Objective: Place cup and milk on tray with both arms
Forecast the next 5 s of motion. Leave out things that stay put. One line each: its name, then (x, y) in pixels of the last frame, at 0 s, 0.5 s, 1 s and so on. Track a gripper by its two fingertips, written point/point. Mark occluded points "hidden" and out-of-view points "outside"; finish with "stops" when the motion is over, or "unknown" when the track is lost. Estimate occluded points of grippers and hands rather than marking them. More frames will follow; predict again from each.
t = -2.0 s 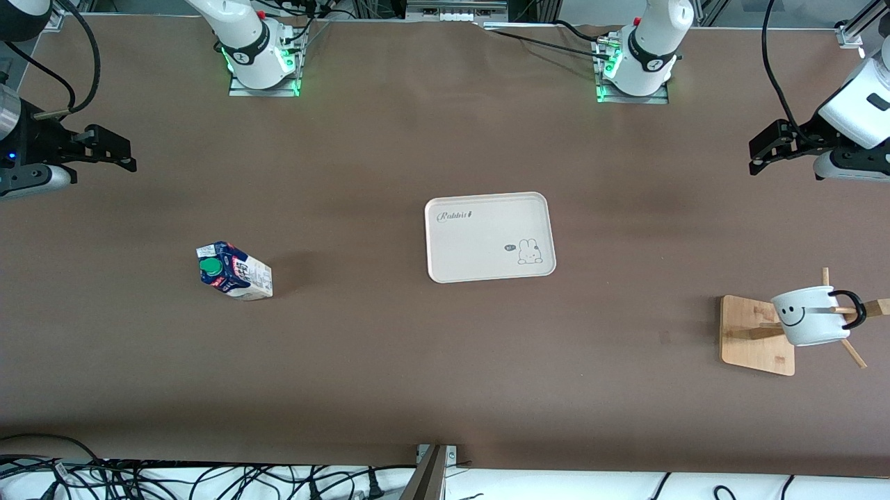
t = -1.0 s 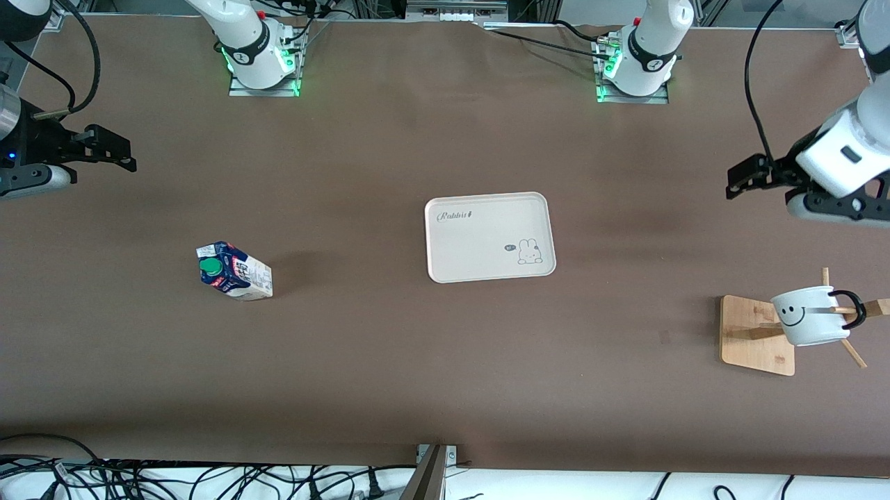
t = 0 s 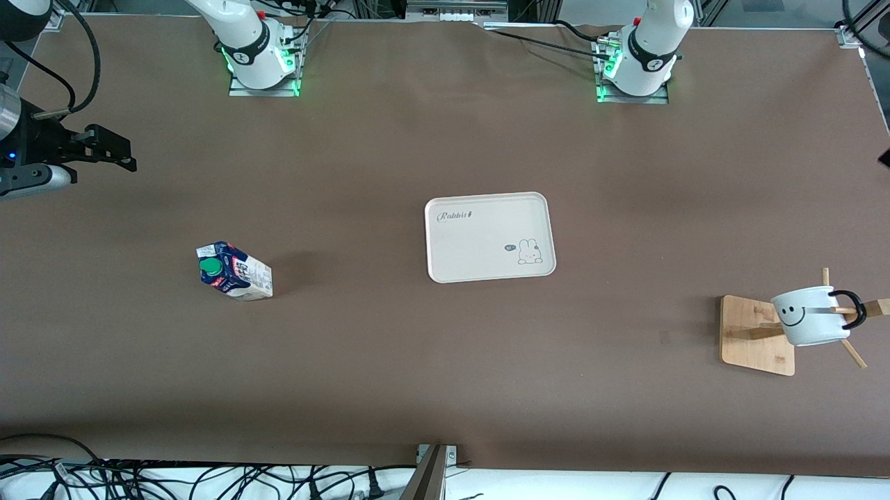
white smiley mug: (814, 315) (814, 315) (814, 315) (814, 315) (814, 315) (815, 318) (816, 323) (820, 330) (815, 322) (805, 305) (757, 277)
robot's left gripper: (884, 166)/outside (801, 259)/(831, 240) (779, 265)/(801, 244) (787, 277)/(806, 256) (791, 292)/(805, 270) (799, 313)/(811, 289) (794, 319)/(805, 298) (795, 324)/(798, 319) (789, 316)/(791, 314) (780, 292)/(784, 291) (731, 254)/(735, 254)

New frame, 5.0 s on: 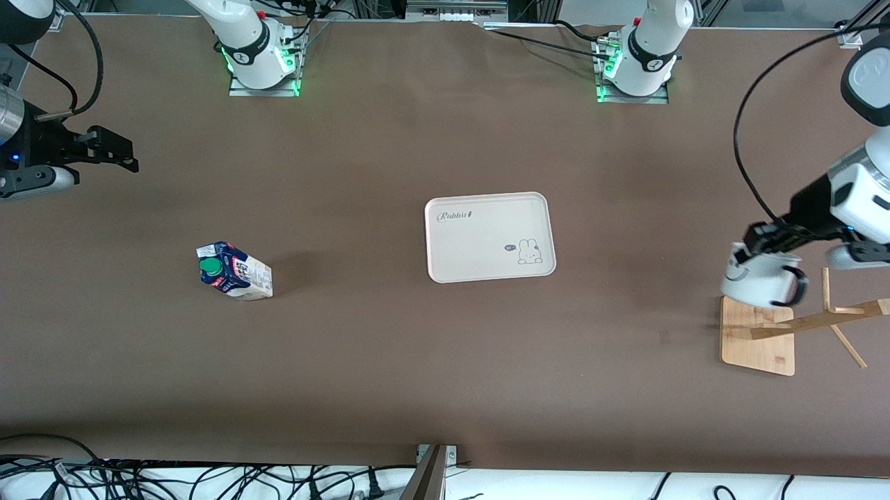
white smiley mug: (761, 279) (694, 244) (598, 222) (556, 212) (535, 214) stops
blue and white milk carton: (235, 272) (235, 272) (235, 272) (235, 272) (235, 272) (235, 272) (235, 272) (241, 270) (292, 253) (390, 224) (453, 211)
robot's left gripper: (735, 257)/(739, 257) (679, 219)/(683, 219) (576, 199)/(581, 199) (533, 206)/(537, 205) (517, 205)/(521, 205) (514, 214)/(519, 214) (509, 223)/(536, 220) (531, 217)/(575, 216) (617, 237)/(672, 234) (708, 243)/(767, 236) (750, 230)/(812, 228)
robot's right gripper: (80, 178)/(134, 168) (103, 184)/(157, 170) (126, 220)/(176, 215) (140, 239)/(188, 234) (168, 266)/(213, 262) (189, 269)/(231, 264) (204, 265)/(231, 262) (208, 266)/(231, 263) (265, 242)/(290, 241) (370, 208)/(395, 207) (438, 200)/(463, 198)

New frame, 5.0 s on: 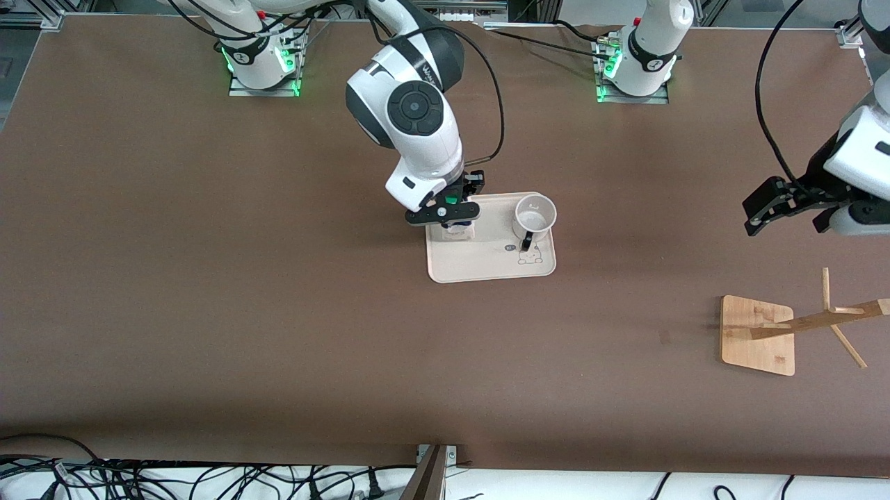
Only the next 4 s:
robot's left gripper: (749, 232)/(812, 229) (745, 201)/(800, 199) (745, 199)/(799, 196) (745, 200)/(799, 196) (743, 200)/(797, 197) (741, 201)/(796, 198) stops
robot's right gripper: (438, 200)/(463, 198) (430, 209)/(454, 207) (432, 210)/(455, 208) (432, 212)/(459, 209) (419, 217)/(461, 213) (303, 223)/(353, 226) (134, 177)/(187, 177) (104, 167)/(156, 165) (103, 174)/(158, 172)

